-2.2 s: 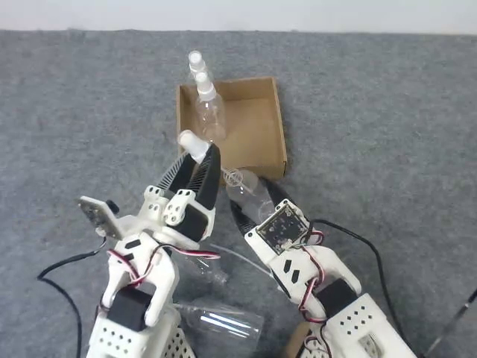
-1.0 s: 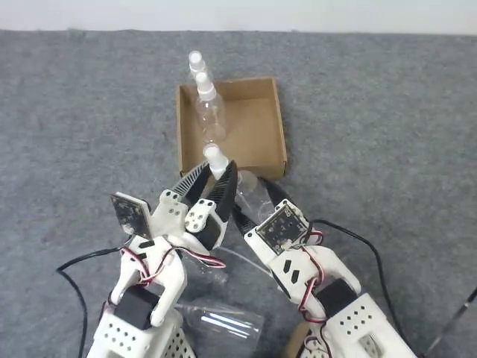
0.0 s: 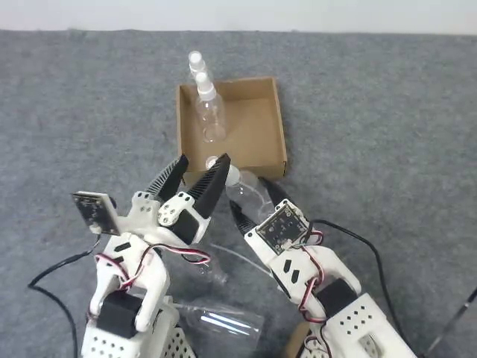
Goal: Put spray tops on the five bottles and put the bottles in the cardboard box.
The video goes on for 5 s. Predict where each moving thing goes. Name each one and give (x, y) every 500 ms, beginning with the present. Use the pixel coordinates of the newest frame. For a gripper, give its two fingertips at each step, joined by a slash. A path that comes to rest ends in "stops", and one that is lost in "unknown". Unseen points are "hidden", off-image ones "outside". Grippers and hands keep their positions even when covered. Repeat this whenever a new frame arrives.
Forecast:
white spray top: (225, 172) (225, 172) (225, 166) (234, 166) (250, 170) (255, 168) (255, 168) (254, 168) (254, 162) (251, 131) (234, 125)
clear plastic bottle: (250, 196) (250, 196) (250, 191) (251, 189) (254, 189) (261, 187) (262, 187) (262, 187) (262, 182) (257, 157) (241, 150)
left gripper: (183, 154)/(227, 154) (156, 148)/(196, 138) (148, 145)/(186, 133) (163, 146)/(203, 140) (193, 148)/(237, 154) (191, 152)/(234, 155) (147, 156)/(176, 157) (103, 161)/(118, 159) (68, 164)/(72, 160) stops
right gripper: (230, 199)/(260, 177) (230, 199)/(259, 176) (227, 193)/(258, 169) (228, 190)/(260, 165) (230, 188)/(263, 165) (239, 181)/(273, 161) (240, 182)/(273, 163) (240, 184)/(274, 165) (239, 180)/(274, 161) (230, 154)/(270, 134) (216, 147)/(254, 128)

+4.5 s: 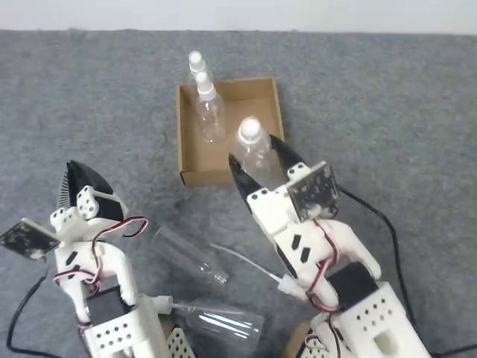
white spray top: (251, 131) (234, 125) (218, 118) (205, 114) (207, 117) (203, 115) (202, 123) (204, 125) (209, 127) stops
clear plastic bottle: (257, 157) (241, 150) (226, 143) (213, 139) (214, 142) (210, 139) (208, 146) (210, 148) stops
right gripper: (230, 154)/(270, 134) (216, 147)/(254, 128) (202, 141)/(237, 121) (191, 137)/(224, 118) (192, 144)/(225, 128) (189, 139)/(221, 124) (191, 149)/(222, 134) (192, 151)/(223, 136) (195, 152)/(232, 134) (197, 153)/(237, 133) (199, 154)/(240, 134)

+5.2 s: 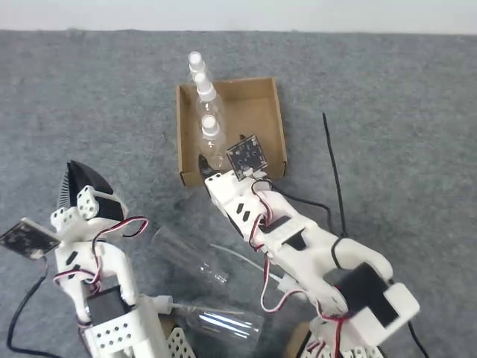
left gripper: (68, 164)/(72, 160) (68, 164)/(72, 160) (68, 164)/(72, 160) (68, 164)/(72, 160) (65, 165)/(69, 161) (53, 170)/(57, 166) (48, 172)/(52, 169) (48, 172)/(52, 169) (46, 173)/(50, 170) (42, 175)/(46, 171) (40, 176)/(44, 172)
right gripper: (200, 154)/(241, 134) (205, 157)/(247, 137) (213, 167)/(256, 146) (224, 176)/(267, 154) (228, 188)/(271, 164) (210, 223)/(248, 184) (195, 254)/(223, 209) (186, 268)/(209, 224) (184, 270)/(206, 226) (185, 270)/(205, 231) (187, 264)/(204, 235)

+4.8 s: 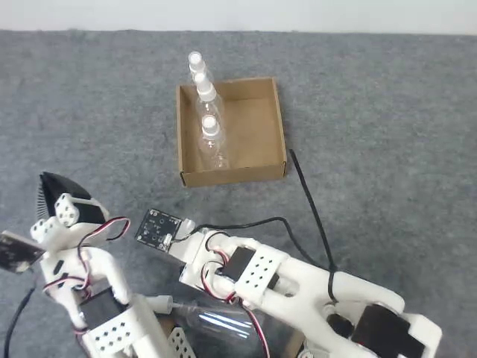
clear plastic bottle: (189, 254) (187, 242) (190, 229) (194, 216) (203, 200) (231, 174) (263, 156) (300, 150) (305, 159) (303, 168) (302, 169)
right gripper: (186, 268)/(203, 239) (188, 257)/(205, 229) (191, 247)/(210, 218) (195, 238)/(215, 207) (200, 223)/(227, 192) (222, 196)/(254, 170) (248, 177)/(284, 157) (282, 169)/(320, 158) (288, 174)/(324, 167) (285, 183)/(320, 177) (284, 184)/(319, 178)

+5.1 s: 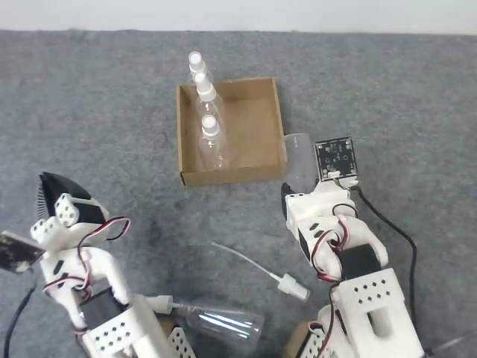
clear plastic bottle: (302, 169) (307, 174) (321, 173) (326, 183) (328, 184) (320, 185) (313, 186) hidden hidden hidden hidden
right gripper: (284, 183)/(319, 177) (289, 186)/(323, 183) (303, 178)/(335, 184) (312, 179)/(337, 197) (312, 177)/(334, 199) (305, 180)/(328, 201) (298, 183)/(322, 203) (299, 189)/(328, 200) (299, 199)/(331, 196) (306, 212)/(331, 192) (320, 219)/(335, 191)

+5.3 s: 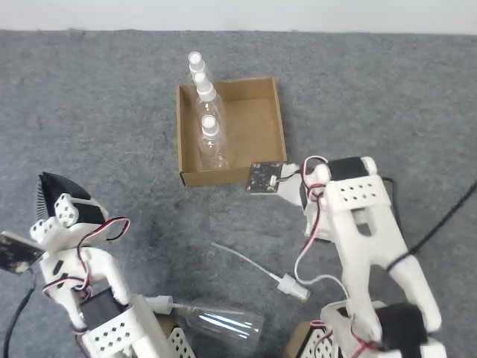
clear plastic bottle: hidden hidden hidden hidden hidden (338, 219) (338, 219) (338, 219) (331, 223) (323, 224) (321, 222)
right gripper: (331, 222)/(339, 190) (325, 221)/(338, 192) (319, 220)/(336, 194) (314, 219)/(335, 196) (318, 225)/(337, 200) (322, 230)/(339, 203) (316, 233)/(341, 200) (310, 237)/(342, 197) (292, 231)/(331, 195) (280, 223)/(322, 194) (279, 218)/(324, 195)

